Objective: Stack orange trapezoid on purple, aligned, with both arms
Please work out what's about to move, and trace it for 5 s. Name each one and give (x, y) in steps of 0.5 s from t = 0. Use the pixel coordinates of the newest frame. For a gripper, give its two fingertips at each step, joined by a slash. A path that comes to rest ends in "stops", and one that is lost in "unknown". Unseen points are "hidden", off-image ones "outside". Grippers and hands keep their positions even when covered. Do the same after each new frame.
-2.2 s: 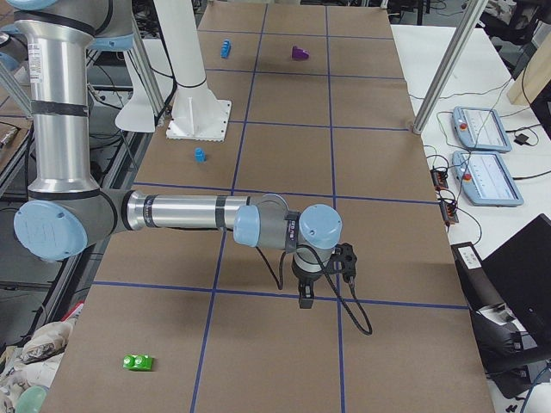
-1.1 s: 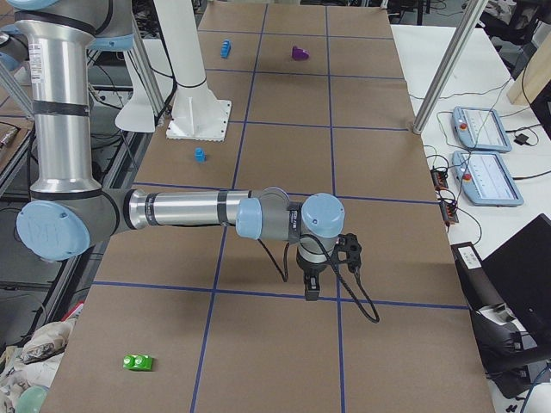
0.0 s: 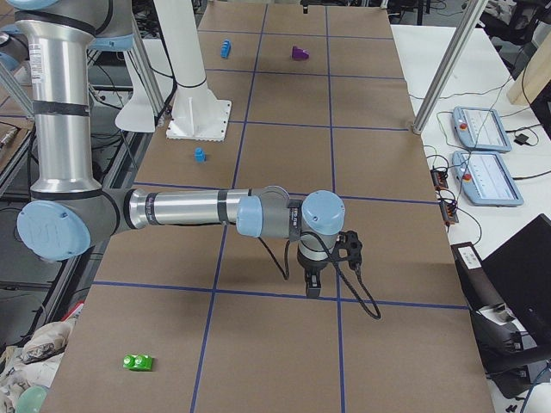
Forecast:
purple trapezoid block: (300, 54) (300, 54) (300, 54) (300, 54) (300, 54) (300, 54) (300, 54) (300, 52) (306, 73) (312, 94) (318, 115)
robot's left gripper: (304, 10)/(303, 17) (294, 26)/(294, 34) (293, 37)/(292, 46) (295, 45)/(295, 54) (298, 51)/(297, 60) (298, 54)/(297, 62) (297, 57)/(296, 60) (299, 56)/(298, 59) (309, 72)/(307, 75) (317, 96)/(314, 100) (317, 116)/(314, 120)
robot's right gripper: (307, 260)/(310, 291) (307, 260)/(310, 291) (307, 260)/(309, 291) (307, 260)/(309, 291) (307, 260)/(309, 291) (307, 260)/(310, 291) (307, 259)/(310, 290) (308, 257)/(310, 288) (308, 254)/(311, 285) (315, 246)/(317, 276) (317, 237)/(320, 267)

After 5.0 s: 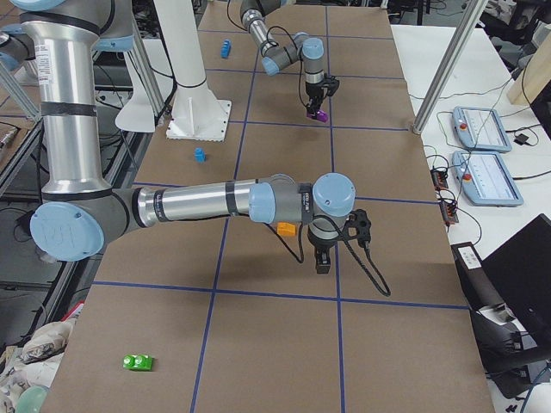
robot's left gripper: (317, 116)/(314, 120) (315, 122)/(312, 126) (317, 124)/(313, 129) (325, 120)/(317, 130) (333, 103)/(327, 112) (328, 73)/(323, 83) (325, 66)/(320, 75) stops
robot's right gripper: (317, 237)/(320, 267) (317, 234)/(320, 264) (317, 233)/(321, 263) (319, 232)/(322, 262) (320, 214)/(323, 243) (311, 190)/(312, 215) (292, 198)/(291, 221) (286, 207)/(286, 228) (286, 212)/(285, 232) (285, 216)/(285, 235) (285, 222)/(284, 233)

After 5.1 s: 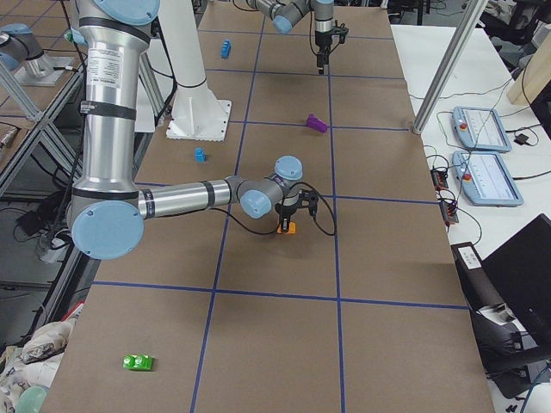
orange trapezoid block: (286, 227) (291, 212) (300, 179) (310, 145) (319, 110) stops
robot's left gripper: (325, 67)/(320, 76) (325, 67)/(320, 75) (328, 61)/(324, 70) (332, 44)/(327, 53) (332, 31)/(326, 40) stops
robot's right gripper: (284, 223)/(284, 231) (290, 209)/(289, 217) (307, 180)/(306, 188) (317, 134)/(315, 141) (318, 108)/(315, 112) (318, 110)/(315, 114) stops

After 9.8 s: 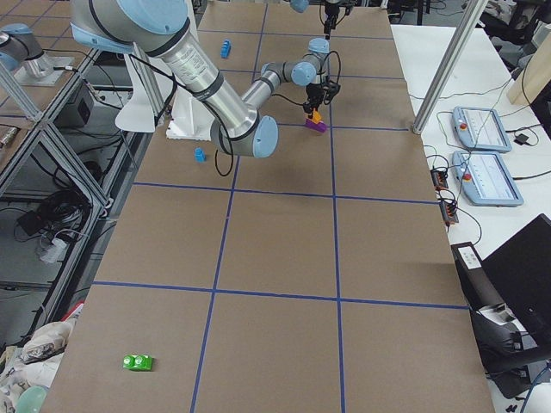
robot's left gripper: (331, 32)/(326, 42) (331, 33)/(326, 42) (331, 33)/(326, 42) (331, 33)/(326, 42) (331, 33)/(326, 42) (330, 32)/(325, 41) (325, 32)/(320, 41) (325, 22)/(321, 31) (325, 9)/(320, 18) outside/(314, 6) outside/(310, 4)
robot's right gripper: (314, 115)/(310, 119) (313, 116)/(309, 119) (313, 116)/(309, 120) (314, 115)/(309, 120) (319, 107)/(309, 117) (326, 99)/(317, 113) (337, 126)/(332, 143) (341, 174)/(343, 194) (329, 219)/(335, 244) (318, 240)/(322, 268) (322, 253)/(324, 283)

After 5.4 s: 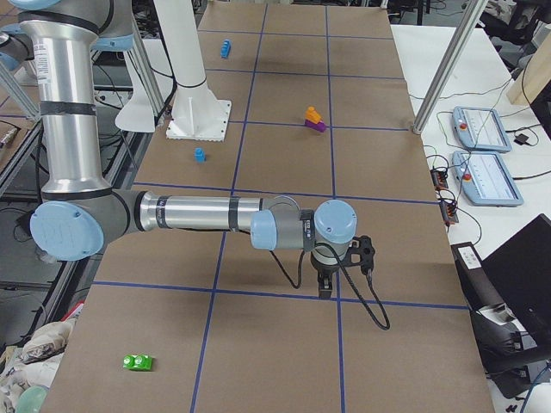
robot's right gripper: (322, 259)/(323, 290) (313, 268)/(312, 300) stops

